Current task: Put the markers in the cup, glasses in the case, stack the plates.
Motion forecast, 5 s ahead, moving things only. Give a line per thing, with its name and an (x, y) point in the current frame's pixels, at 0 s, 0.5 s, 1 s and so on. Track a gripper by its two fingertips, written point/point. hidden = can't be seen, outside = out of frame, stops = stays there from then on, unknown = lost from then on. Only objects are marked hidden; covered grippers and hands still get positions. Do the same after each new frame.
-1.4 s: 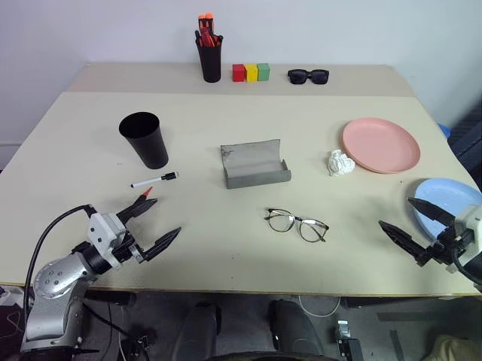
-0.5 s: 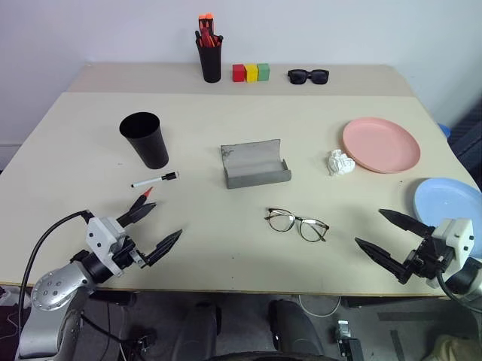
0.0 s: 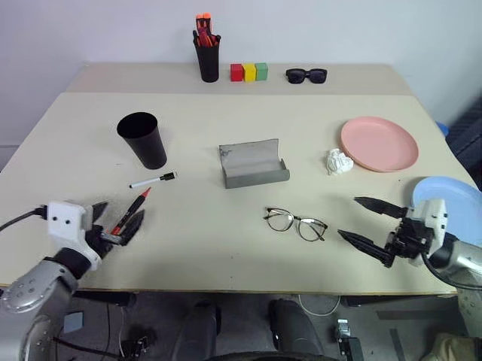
red and black marker: (130, 213) (129, 213) (127, 214) (138, 213) (167, 180) (138, 63) (128, 75) (120, 84) (136, 106) hidden hidden
left gripper: (108, 202)/(145, 210) (115, 203)/(142, 211) (121, 204)/(139, 212) (143, 208)/(147, 211) (172, 176)/(175, 179) (139, 63)/(145, 66) (128, 74)/(133, 76) (119, 82)/(124, 83) (136, 96)/(144, 96) (120, 86)/(164, 86) (156, 153)/(166, 183)
right gripper: (337, 230)/(353, 199) (327, 230)/(341, 196) (317, 230)/(328, 193) (310, 228)/(321, 190) (307, 219)/(324, 184) (304, 201)/(322, 168) (300, 195)/(318, 162) (294, 190)/(313, 156) (300, 193)/(319, 160) (304, 196)/(322, 165) (301, 198)/(319, 167)

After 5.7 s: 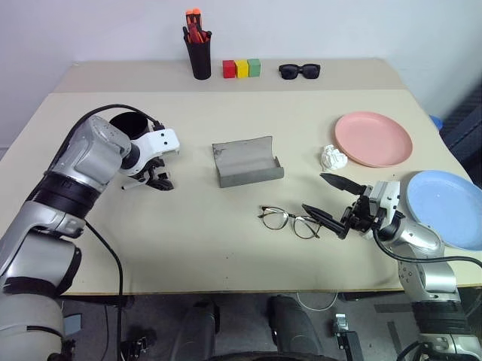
white marker with black cap: (146, 181) (146, 181) (146, 181) (146, 186) (180, 162) (231, 115) hidden hidden hidden (141, 140) hidden
left gripper: (159, 165)/(173, 188) (162, 165)/(178, 187) (156, 168)/(170, 190) (155, 176)/(164, 190) (193, 150)/(196, 154) (224, 95)/(227, 99) (171, 91)/(176, 94) (128, 88)/(142, 89) (148, 98)/(185, 103) (241, 148)/(249, 172) (239, 157)/(244, 176)
right gripper: (302, 204)/(319, 174) (299, 202)/(319, 171) (299, 203)/(319, 172) (301, 203)/(321, 173) (303, 198)/(324, 169) (303, 193)/(324, 165) (301, 190)/(321, 160) (299, 188)/(319, 159) (304, 195)/(325, 167) (328, 213)/(354, 186) (351, 227)/(384, 200)

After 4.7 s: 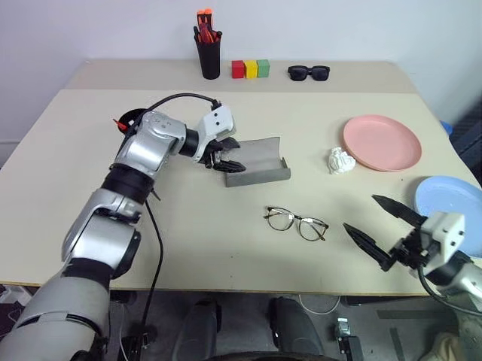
gray glasses case: (254, 162) (252, 162) (252, 168) (247, 181) (243, 184) stops
thin-framed clear eyeglasses: (294, 223) (294, 223) (294, 223) (295, 223) (295, 223) (293, 223) (293, 223) (294, 223) (291, 233) (290, 239) (289, 239)
left gripper: (240, 146)/(246, 169) (238, 165)/(242, 181) (234, 182)/(237, 190) (224, 197)/(227, 203) (224, 191)/(226, 205) (224, 198)/(224, 220) (218, 218)/(219, 243) (215, 224)/(217, 249) (216, 223)/(219, 248) stops
right gripper: (343, 223)/(371, 196) (356, 229)/(392, 203) (358, 230)/(396, 204) (349, 233)/(382, 206) (339, 236)/(368, 209) (321, 242)/(337, 210) (302, 241)/(306, 207) (295, 242)/(295, 208) (288, 237)/(288, 222) (286, 238)/(285, 224) (288, 242)/(284, 215)

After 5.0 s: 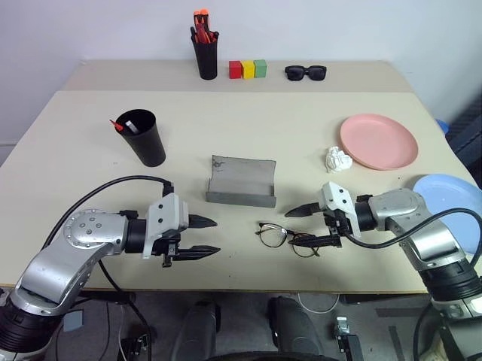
thin-framed clear eyeglasses: (289, 239) (289, 239) (289, 223) (288, 202) (286, 175) (263, 179) (239, 182) (238, 179) (242, 174) stops
left gripper: (218, 223)/(221, 249) (218, 221)/(222, 246) (217, 216)/(222, 240) (215, 210)/(223, 233) (204, 202)/(213, 224) (188, 210)/(198, 231) (172, 218)/(183, 238) (171, 203)/(183, 220) (172, 192)/(185, 207) (172, 202)/(185, 217) (172, 203)/(185, 219)
right gripper: (288, 242)/(284, 215) (288, 244)/(285, 218) (286, 227)/(285, 208) (285, 205)/(284, 193) (282, 178)/(282, 174) (259, 183)/(258, 174) (236, 187)/(235, 175) (241, 196)/(245, 169) (250, 195)/(258, 165) (255, 193)/(262, 164) (252, 199)/(261, 171)

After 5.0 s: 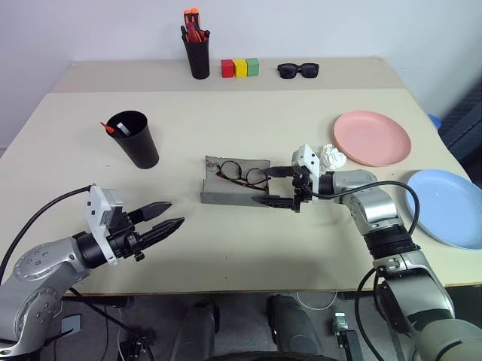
thin-framed clear eyeglasses: (242, 174) (241, 183) (237, 193) (233, 198) (234, 198) (235, 199) (232, 196) (233, 184) (255, 148) (272, 142) (288, 145)
right gripper: (252, 199)/(261, 171) (262, 218)/(266, 187) (258, 229)/(260, 195) (253, 232)/(254, 198) (251, 219)/(256, 186) (244, 205)/(252, 181) (244, 196)/(247, 189) (249, 183)/(250, 180) (271, 152)/(273, 147) (284, 150)/(287, 146) (294, 156)/(297, 153)

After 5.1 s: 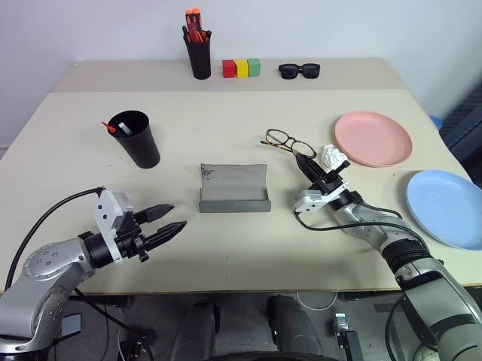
thin-framed clear eyeglasses: (289, 144) (289, 156) (288, 163) stops
right gripper: (295, 156)/(299, 153) (297, 154)/(317, 134) (290, 158)/(315, 138) (279, 172)/(302, 156) (278, 182)/(299, 166) (275, 187)/(295, 170) (264, 193)/(282, 175) (256, 196)/(274, 177) (261, 188)/(279, 169) (262, 185)/(282, 167) (254, 184)/(272, 165)

